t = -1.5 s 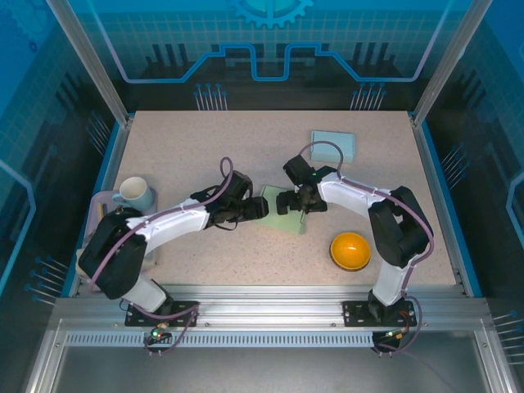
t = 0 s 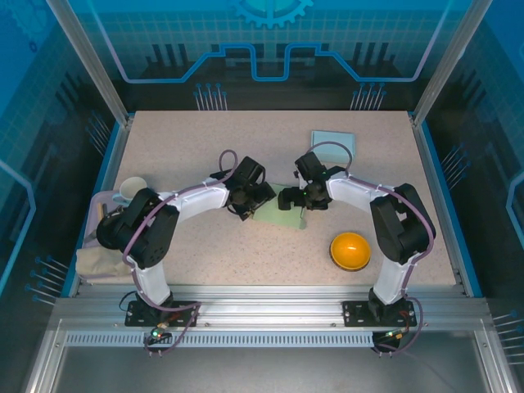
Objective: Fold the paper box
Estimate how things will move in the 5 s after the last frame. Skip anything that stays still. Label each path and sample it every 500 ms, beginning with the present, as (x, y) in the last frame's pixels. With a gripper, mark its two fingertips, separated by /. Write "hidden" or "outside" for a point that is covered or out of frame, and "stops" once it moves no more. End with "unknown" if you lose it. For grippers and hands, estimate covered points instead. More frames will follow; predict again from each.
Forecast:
robot's right gripper: (285, 206)/(310, 206) (285, 206)/(310, 206) (285, 206)/(310, 206) (290, 206)/(316, 206) (302, 204)/(326, 206) (303, 204)/(325, 207) (302, 204)/(325, 206) (302, 204)/(325, 207) (306, 203)/(328, 206) (301, 221)/(316, 226) (298, 221)/(309, 225)

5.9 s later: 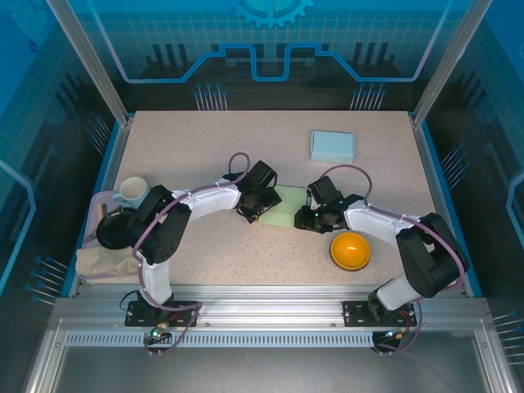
robot's left gripper: (258, 216)/(274, 204) (258, 214)/(274, 203) (261, 213)/(277, 202) (265, 216)/(281, 206) (261, 222)/(282, 212) (253, 186)/(274, 180) (262, 187)/(282, 186) (274, 188)/(292, 188) (278, 188)/(295, 186) (264, 184)/(283, 179) (256, 209)/(274, 203)
robot's right gripper: (298, 224)/(306, 225) (300, 222)/(306, 222) (303, 219)/(311, 218) (304, 203)/(312, 203) (300, 194)/(307, 195) (308, 194)/(309, 194) (307, 197)/(307, 197) (304, 196)/(304, 196) (306, 195)/(306, 195) (313, 197)/(313, 197) (309, 215)/(309, 215)

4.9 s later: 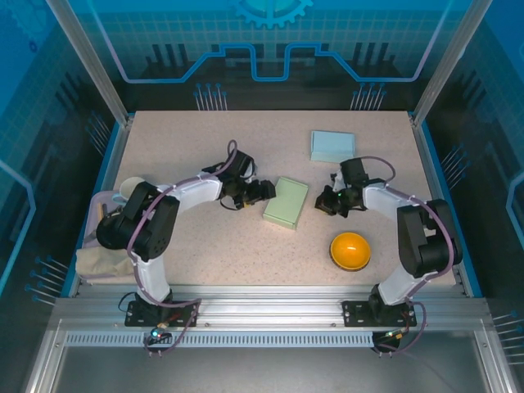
light green paper box: (286, 203) (286, 203) (286, 202) (286, 201) (286, 200) (286, 200) (287, 196) (288, 187) (281, 169) (280, 148) (277, 150)
robot's left gripper: (254, 203)/(273, 197) (264, 210)/(283, 204) (266, 215)/(284, 208) (271, 208)/(288, 200) (267, 212)/(286, 204) (256, 216)/(276, 208) (274, 230)/(291, 220) (263, 198)/(277, 188) (258, 166)/(270, 160) (258, 146)/(271, 142) (245, 150)/(261, 145)
robot's right gripper: (316, 208)/(316, 208) (300, 229)/(300, 229) (295, 228)/(295, 228) (294, 228)/(294, 228) (300, 224)/(301, 225) (302, 179)/(316, 178) (286, 184)/(299, 177) (292, 179)/(305, 177) (291, 167)/(302, 169) (289, 149)/(302, 151) (290, 154)/(304, 156)

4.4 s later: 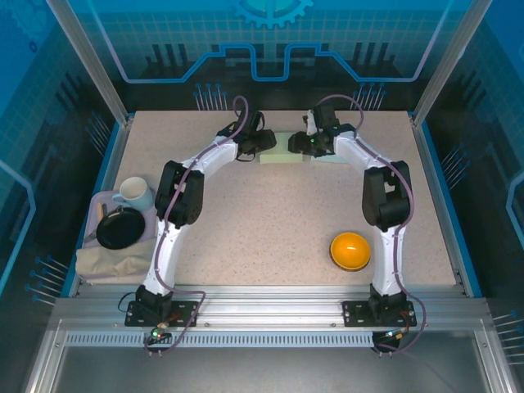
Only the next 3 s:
robot's left gripper: (259, 146)/(272, 142) (251, 150)/(267, 145) (204, 147)/(229, 140) (151, 198)/(179, 187) (168, 189)/(194, 186) (171, 184)/(198, 183) (171, 184)/(198, 183)
robot's right gripper: (290, 148)/(303, 150) (287, 154)/(300, 156) (313, 152)/(336, 153) (351, 181)/(380, 182) (346, 186)/(374, 186) (340, 184)/(367, 181) (340, 184)/(367, 181)

